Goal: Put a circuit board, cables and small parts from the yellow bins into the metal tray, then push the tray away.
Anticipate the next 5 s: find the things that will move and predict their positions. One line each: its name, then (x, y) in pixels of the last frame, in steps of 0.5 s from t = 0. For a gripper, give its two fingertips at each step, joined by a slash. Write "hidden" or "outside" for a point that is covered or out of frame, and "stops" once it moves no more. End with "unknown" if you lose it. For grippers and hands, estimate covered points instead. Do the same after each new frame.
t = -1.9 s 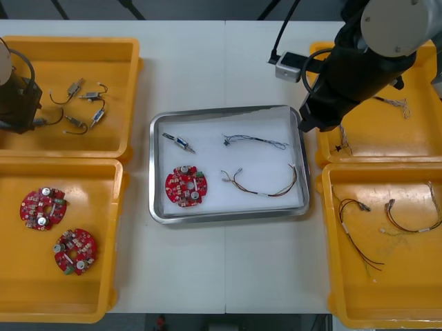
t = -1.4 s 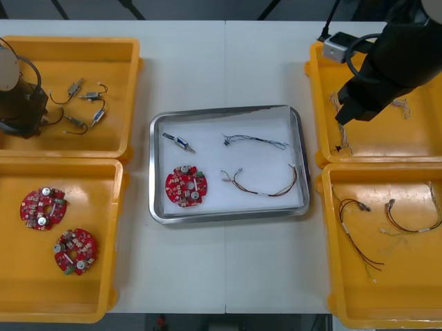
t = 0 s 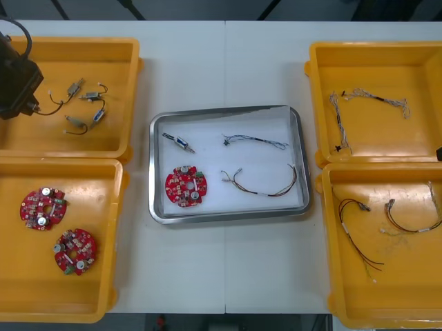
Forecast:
small silver motor with black wire: (36, 109) (64, 99) (103, 112) (157, 132) (185, 137) (197, 142) stops
left gripper: (30, 114)/(37, 107) (59, 103)/(65, 95) (100, 115)/(105, 107) (152, 135)/(157, 127) (180, 141)/(185, 133) (191, 145)/(196, 137) (192, 149)/(198, 137) (190, 151)/(200, 133) (165, 134)/(186, 114) (88, 112)/(119, 95) (19, 123)/(53, 111)
right gripper: (439, 160)/(436, 151) (437, 173)/(435, 164) (437, 180)/(435, 171) (436, 182)/(434, 173) (435, 182)/(433, 173) (435, 182)/(433, 173) (435, 182)/(433, 173) (435, 182)/(433, 173) (434, 183)/(431, 174) (419, 179)/(417, 170) (374, 183)/(370, 175)

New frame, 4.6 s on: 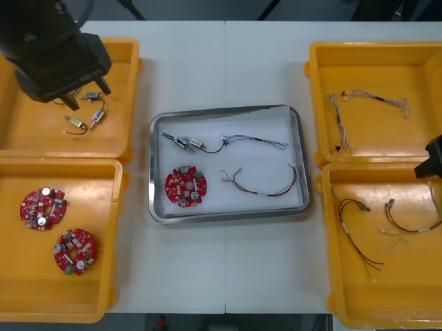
small silver motor with black wire: (199, 144) (199, 144) (199, 144) (199, 144) (199, 144) (199, 144) (201, 144) (208, 133) (203, 109) (205, 81) (203, 57)
metal tray with white liner: (229, 164) (229, 164) (229, 164) (229, 164) (229, 164) (229, 164) (229, 166) (231, 158) (227, 129) (228, 98) (225, 71)
round red circuit board: (186, 186) (186, 186) (186, 186) (186, 186) (186, 186) (186, 186) (186, 185) (189, 172) (185, 145) (188, 115) (187, 88)
small silver motor with black wire: (180, 142) (180, 142) (180, 142) (180, 142) (180, 142) (180, 142) (182, 142) (189, 129) (184, 104) (186, 77) (185, 53)
thin grey twisted cable: (254, 140) (254, 140) (254, 140) (254, 140) (254, 140) (254, 140) (256, 142) (263, 138) (257, 111) (256, 82) (253, 58)
red, black and yellow cable: (260, 186) (260, 186) (260, 186) (260, 186) (260, 186) (260, 186) (260, 188) (261, 184) (256, 154) (256, 122) (253, 95)
left gripper: (76, 109)/(108, 93) (11, 125)/(44, 114) (3, 154)/(29, 146) (0, 180)/(20, 175) (0, 177)/(22, 171) stops
right gripper: (417, 178)/(414, 169) (367, 184)/(363, 175) (327, 200)/(324, 193) (289, 216)/(287, 210) (265, 226)/(263, 219) (249, 232)/(249, 225) (235, 222)/(235, 216) (234, 214)/(234, 208) (230, 182)/(231, 176) (233, 148)/(234, 141) (237, 119)/(238, 112)

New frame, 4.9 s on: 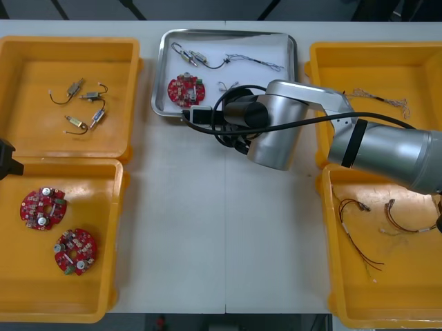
small silver motor with black wire: (203, 59) (204, 42) stops
metal tray with white liner: (225, 74) (225, 56) stops
round red circuit board: (186, 90) (187, 70) stops
small silver motor with black wire: (185, 55) (186, 38) stops
thin grey twisted cable: (253, 61) (253, 43) stops
red, black and yellow cable: (253, 98) (253, 77) hidden hidden (255, 77) stops
right gripper: (236, 121)/(238, 115) (242, 100)/(244, 94) (241, 100)/(242, 94) (240, 101)/(240, 94) (249, 99)/(247, 92) (300, 99)/(296, 92) (370, 107)/(367, 99) (406, 139)/(405, 130) (426, 172)/(425, 163) (424, 183)/(422, 174) (417, 190)/(415, 180)

